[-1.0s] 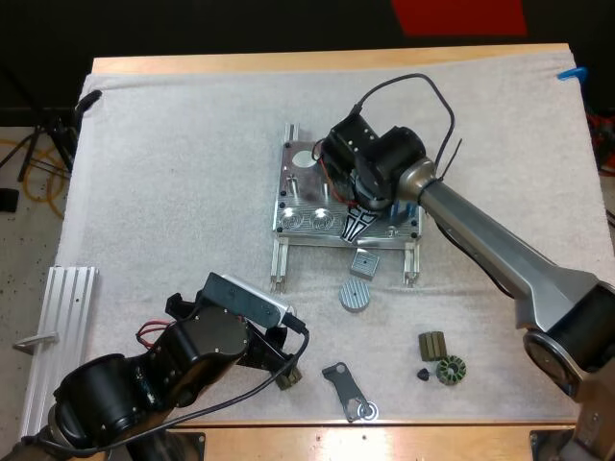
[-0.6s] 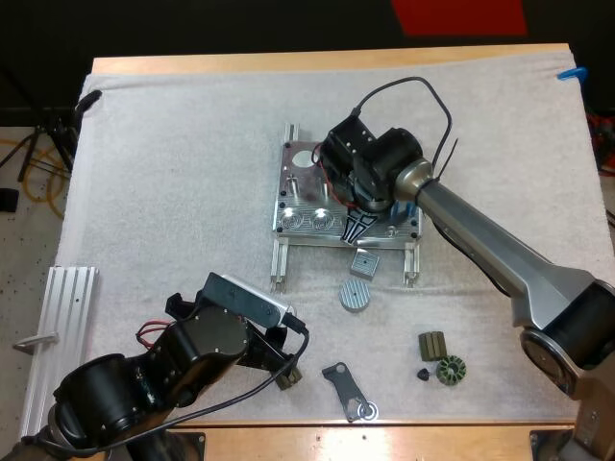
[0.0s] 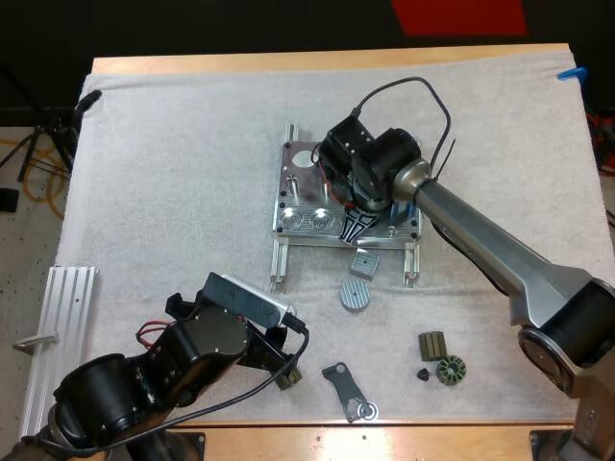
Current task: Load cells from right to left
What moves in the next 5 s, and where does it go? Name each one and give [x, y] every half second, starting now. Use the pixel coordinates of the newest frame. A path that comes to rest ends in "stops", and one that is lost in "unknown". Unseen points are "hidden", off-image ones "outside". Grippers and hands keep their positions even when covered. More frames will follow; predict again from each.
robot's left gripper: [266, 307] [266, 310] [266, 310] [266, 309] [266, 309] [266, 309] [266, 309] [266, 309] [263, 300] [268, 263] [200, 225]
robot's right gripper: [371, 196] [364, 165] [377, 177] [388, 171] [387, 172] [380, 177] [379, 180] [388, 173] [404, 159] [482, 154] [555, 207]

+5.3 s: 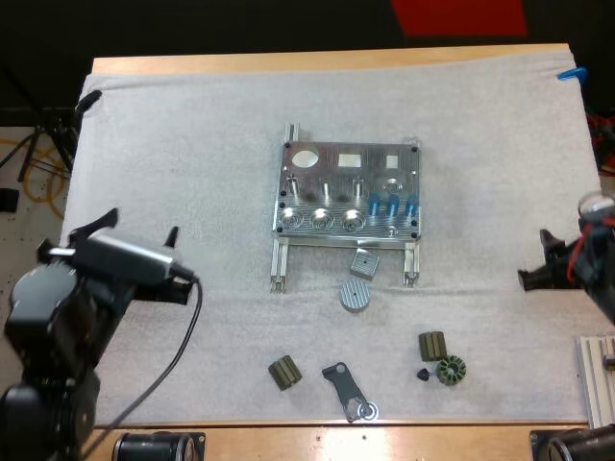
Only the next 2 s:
robot's left gripper: [141, 225] [126, 309] [131, 335] [141, 350] [145, 349]
robot's right gripper: [568, 233] [584, 276] [580, 316] [579, 323] [582, 332]

